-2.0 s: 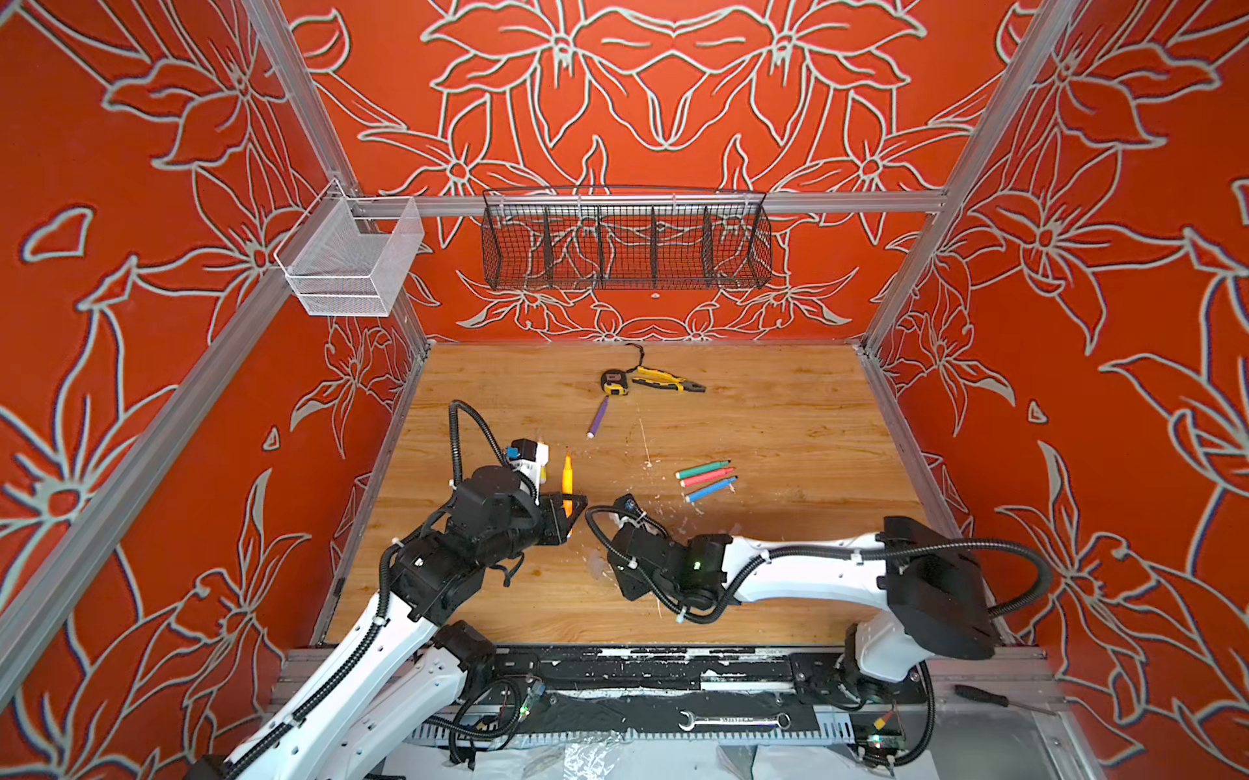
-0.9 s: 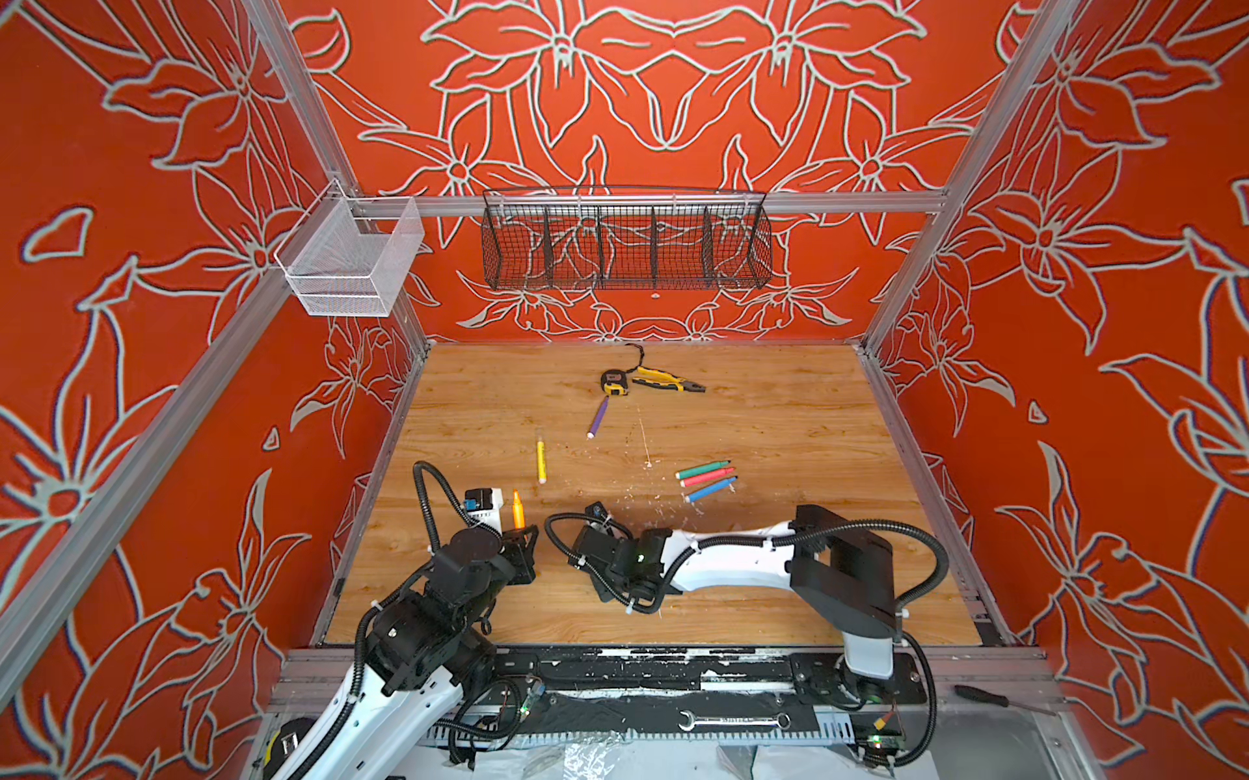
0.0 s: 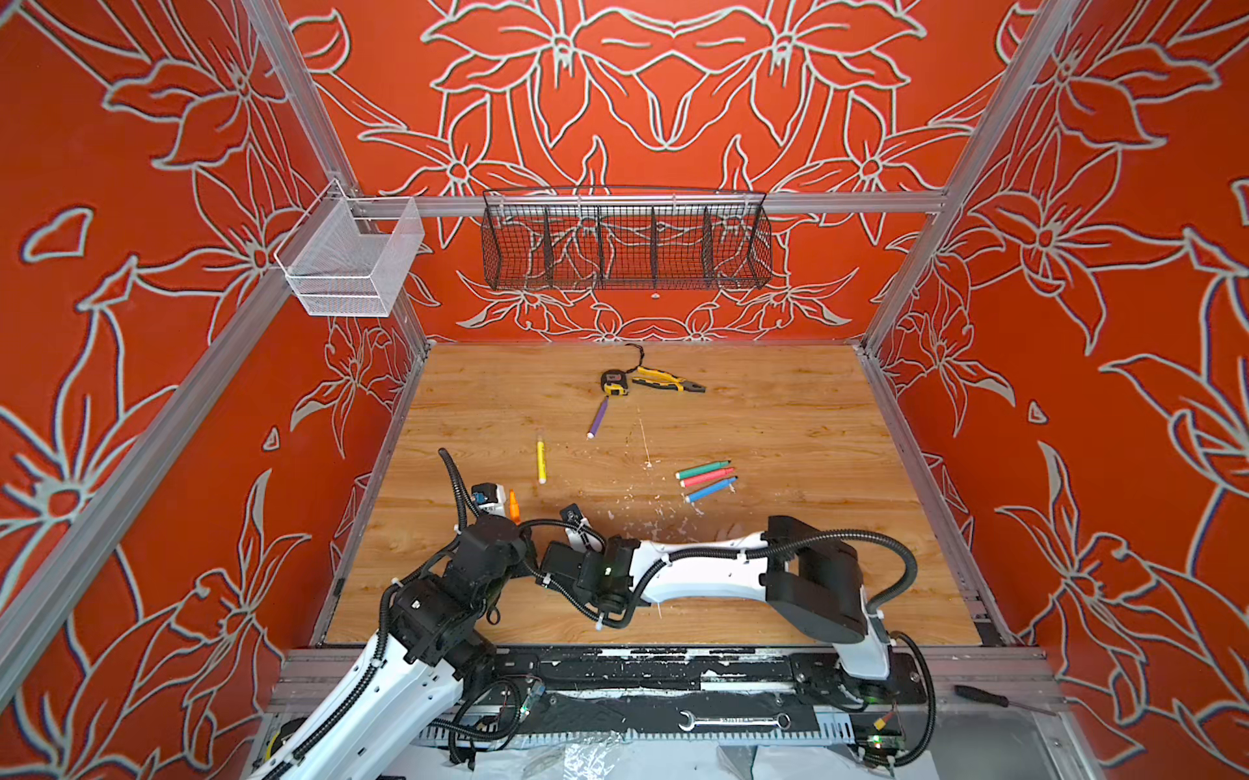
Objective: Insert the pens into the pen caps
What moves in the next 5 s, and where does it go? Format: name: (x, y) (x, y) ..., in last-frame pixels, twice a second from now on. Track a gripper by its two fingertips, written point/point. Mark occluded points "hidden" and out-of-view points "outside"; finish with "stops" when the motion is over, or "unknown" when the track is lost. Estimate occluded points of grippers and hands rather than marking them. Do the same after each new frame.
orange pen: (513, 519) (511, 519) (511, 519) (511, 519) (511, 519) (511, 519) (527, 515) (612, 484) (647, 468) (649, 462) (650, 456)
left gripper: (527, 536)/(517, 528) (525, 536)/(515, 528) (525, 536)/(515, 528) (525, 536)/(515, 528) (525, 536)/(515, 528) (525, 536)/(515, 528) (543, 530)/(533, 523) (625, 505)/(619, 495) (659, 491)/(655, 480) (660, 485)/(656, 473) (662, 480)/(658, 468)
right gripper: (550, 587)/(543, 567) (548, 579)/(546, 571) (573, 578)/(571, 570) (580, 573)/(578, 565) (574, 558)/(572, 550) (574, 558)/(572, 550) (656, 556)/(652, 546) (730, 479)/(731, 469) (746, 433)/(749, 423) (723, 407)/(727, 397) (702, 387)/(706, 377)

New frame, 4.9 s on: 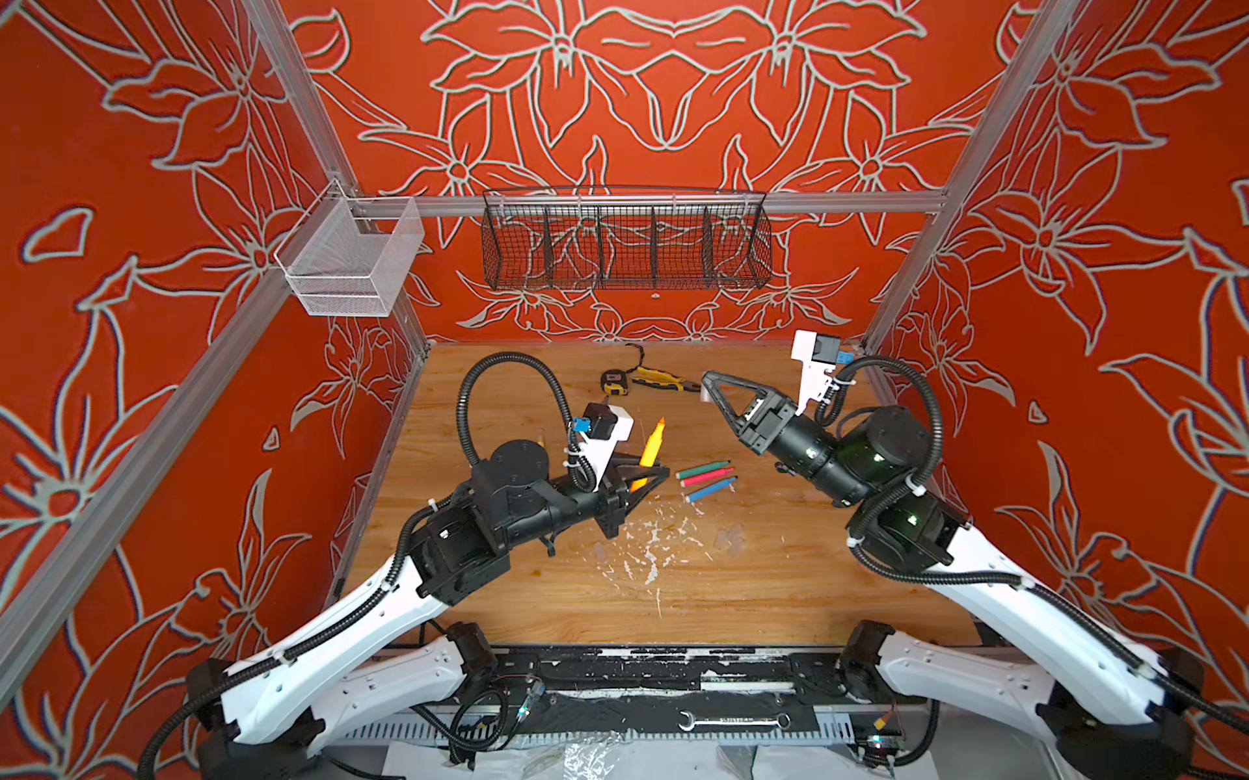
orange pen: (650, 456) (647, 458) (643, 461) (641, 463) (634, 465) (633, 478) (639, 487) (646, 486) (658, 503) stops
translucent orange pen cap: (705, 390) (683, 405) (658, 419) (650, 417) (641, 422) (641, 441) (650, 459) (662, 466) (675, 487) hidden hidden
left gripper: (662, 480)/(658, 468) (661, 481)/(657, 470) (658, 484)/(655, 473) (658, 486)/(654, 474) (653, 487)/(649, 475) (651, 500)/(647, 488) (653, 509)/(648, 499) (656, 501)/(646, 495) (656, 517)/(646, 507) stops
right gripper: (705, 386)/(708, 376) (682, 400)/(687, 389) (656, 412)/(662, 402) (648, 410)/(654, 399) (638, 416)/(644, 405) (639, 436)/(644, 426) (650, 479)/(661, 462) (671, 507)/(691, 476) (671, 509)/(693, 478) (666, 494)/(681, 473) (664, 484)/(673, 470)

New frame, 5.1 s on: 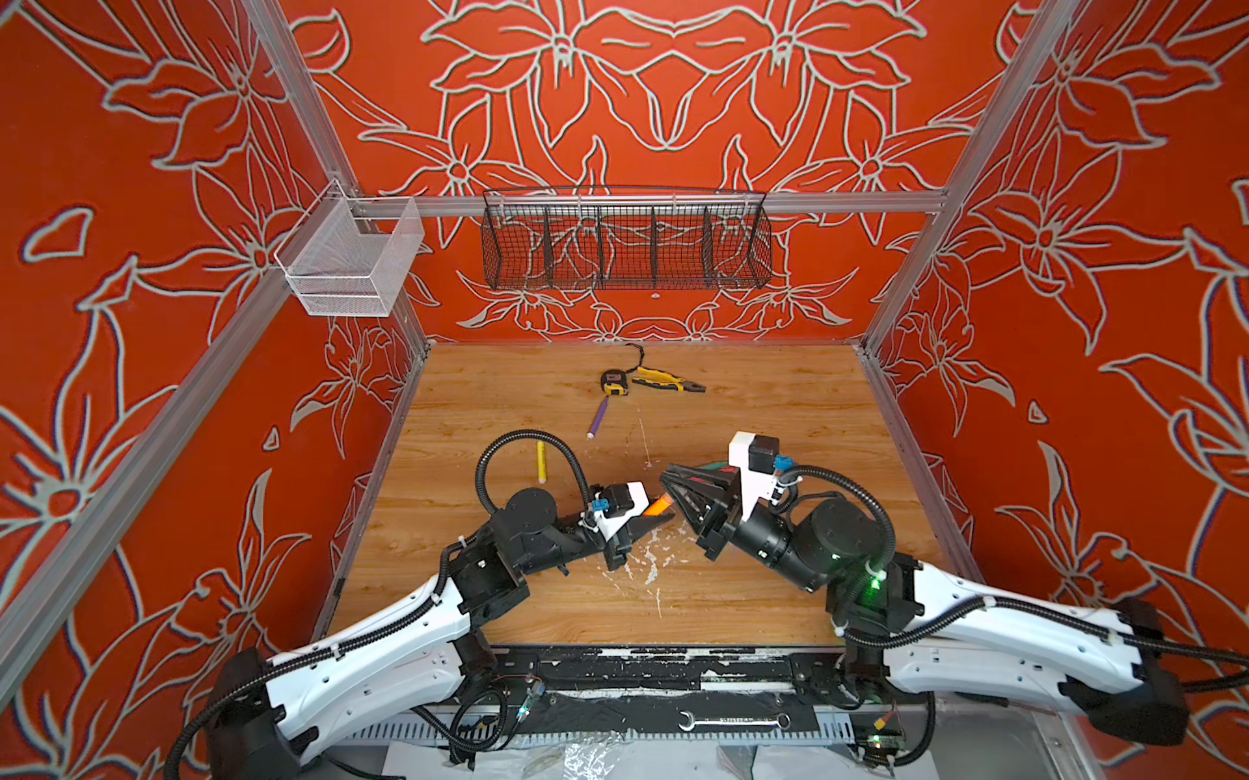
orange pen: (656, 509) (644, 503) (638, 519) (626, 523) (629, 531) (630, 515) (602, 442) hidden hidden hidden (578, 460)
translucent orange pen cap: hidden hidden hidden hidden hidden (640, 497) (607, 423) hidden hidden hidden (572, 447)
left gripper: (654, 523)/(644, 513) (648, 519)/(636, 505) (644, 532)/(630, 521) (632, 536)/(621, 525) (638, 550)/(628, 540) (638, 536)/(626, 530) (610, 462)/(597, 457) (590, 453)/(575, 450) (585, 454)/(568, 454) (588, 433)/(569, 435) (591, 412)/(570, 415)
right gripper: (663, 482)/(671, 470) (650, 470)/(656, 458) (648, 487)/(656, 478) (630, 491)/(638, 482) (635, 501)/(642, 491) (640, 515)/(656, 501) (683, 483)/(718, 466) (742, 485)/(762, 457) (770, 495)/(776, 461) stops

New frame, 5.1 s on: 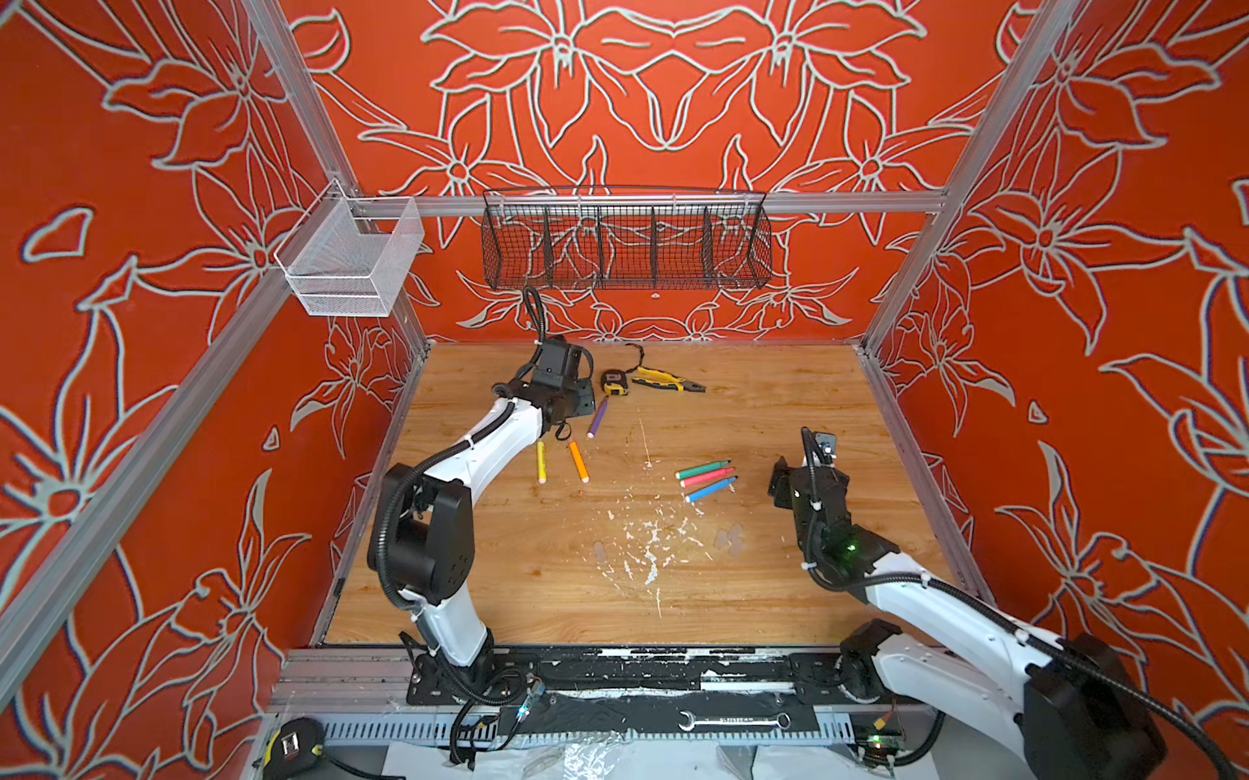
purple pen: (597, 415) hidden hidden hidden hidden hidden hidden hidden (650, 409) (663, 419) (676, 433)
left gripper: (591, 408)/(570, 411) (610, 419)/(586, 419) (615, 435)/(593, 431) (609, 435)/(589, 429) (605, 434)/(590, 429) (603, 432)/(592, 427) (603, 436)/(593, 432) (633, 427)/(624, 422) (650, 425)/(640, 419) (661, 440)/(651, 431) (674, 454)/(664, 444)
right gripper: (773, 495)/(781, 462) (752, 445)/(761, 413) (738, 425)/(744, 394) (733, 453)/(728, 426) (761, 490)/(752, 459) (771, 516)/(760, 485) (774, 526)/(762, 494) (770, 462)/(786, 450) (758, 412)/(789, 413) (717, 409)/(740, 405) (684, 415)/(699, 409)

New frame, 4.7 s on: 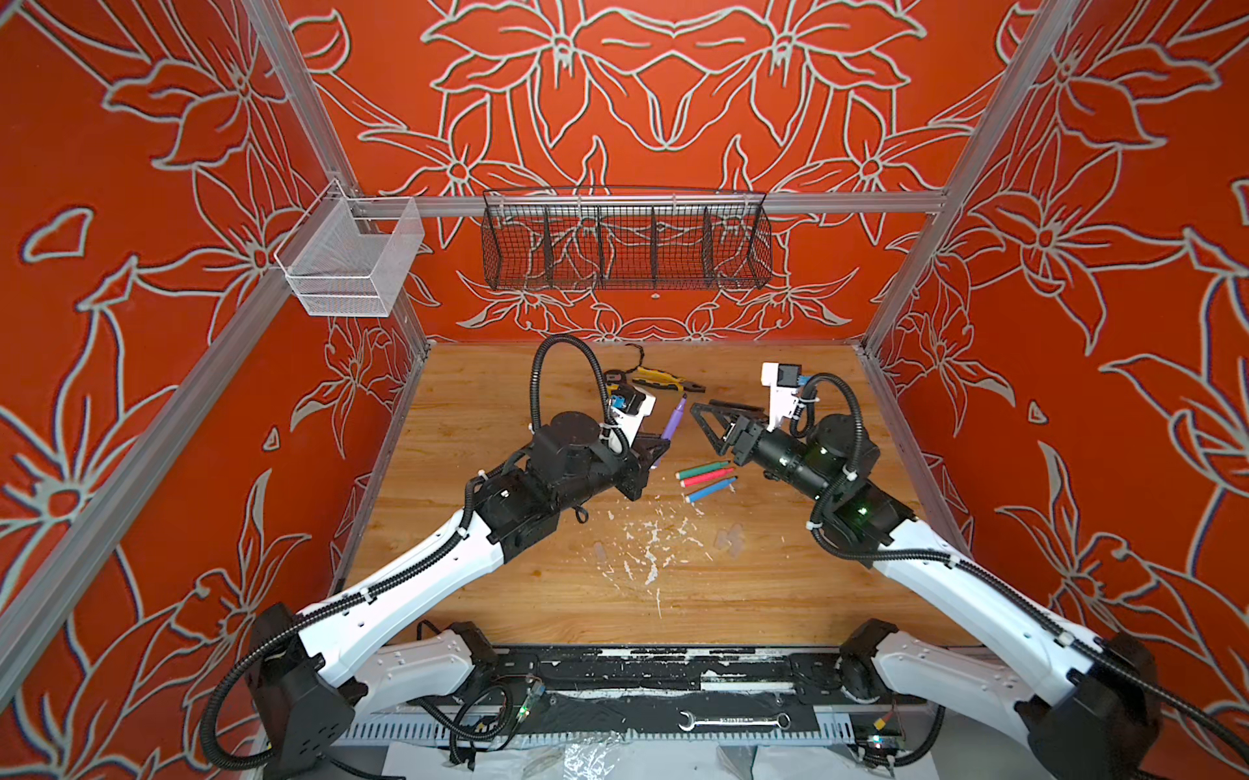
purple pen: (671, 425) (679, 439) (674, 445) (672, 448) (652, 439) (629, 427) (605, 415) (570, 411) stops
left gripper: (669, 447)/(660, 437) (677, 458)/(667, 448) (676, 463)/(664, 453) (675, 464)/(663, 454) (659, 455)/(646, 447) (638, 443)/(623, 438) (617, 431)/(601, 429) (584, 425)/(568, 427) stops
right gripper: (695, 409)/(712, 404) (677, 419)/(691, 413) (669, 425)/(680, 418) (664, 430)/(673, 422) (670, 465)/(671, 454) (677, 509)/(671, 492) (685, 552)/(671, 530) (624, 571)/(609, 552) (603, 567)/(587, 544) (601, 562)/(591, 550) (615, 561)/(605, 548)

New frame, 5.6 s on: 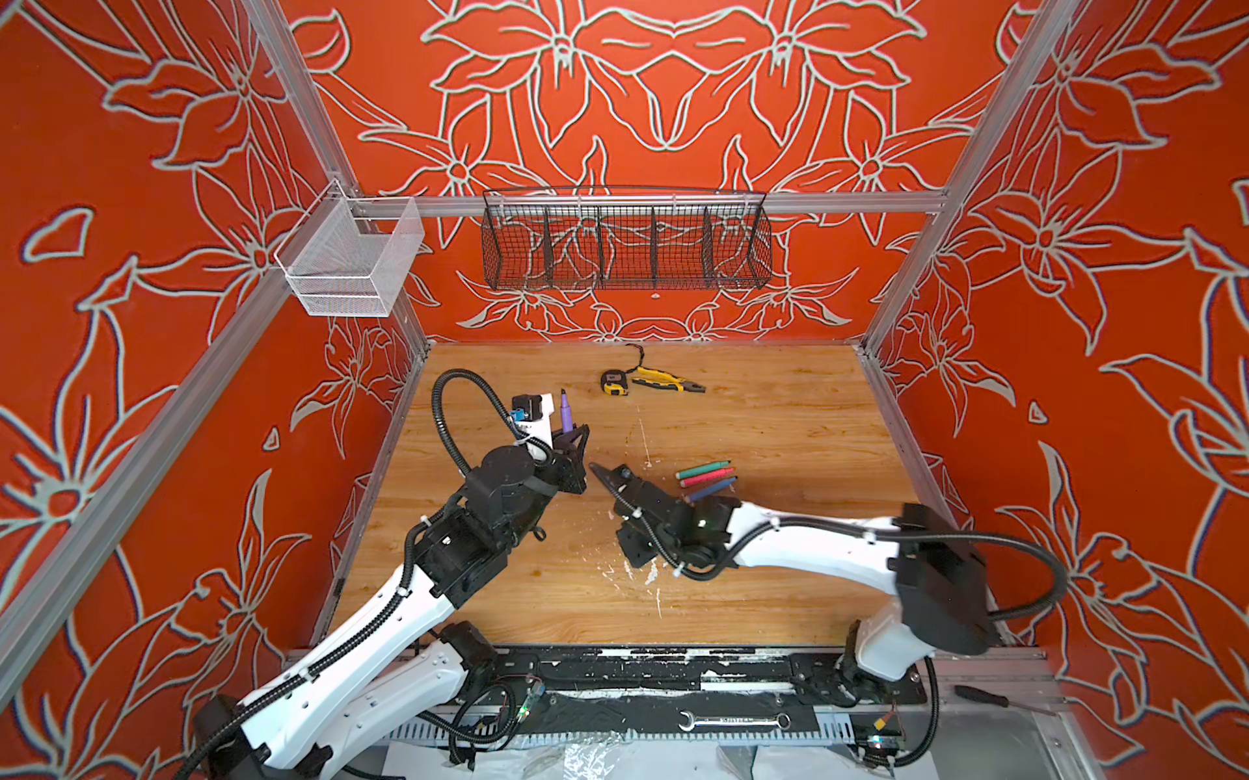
purple pen: (568, 419) (603, 417) (638, 415) (660, 416) (662, 419) (675, 428) (694, 442) stops
translucent purple pen cap: hidden hidden hidden (680, 402) (675, 403) (707, 398) (730, 404) (720, 409) (724, 407) (732, 406) (720, 409)
left gripper: (584, 433)/(568, 433) (617, 434)/(603, 430) (651, 434)/(638, 427) (671, 437)/(660, 427) (674, 441)/(661, 431) (686, 451)/(673, 441) (701, 465)/(688, 456) stops
right gripper: (632, 560)/(623, 546) (653, 500)/(650, 488) (673, 441)/(677, 430) (676, 409)/(683, 399) (671, 409)/(679, 399) (703, 404)/(712, 395) (725, 410)/(735, 402) (715, 415)/(724, 408) (720, 413)/(728, 405) (726, 411)/(736, 403) (714, 413)/(724, 406)

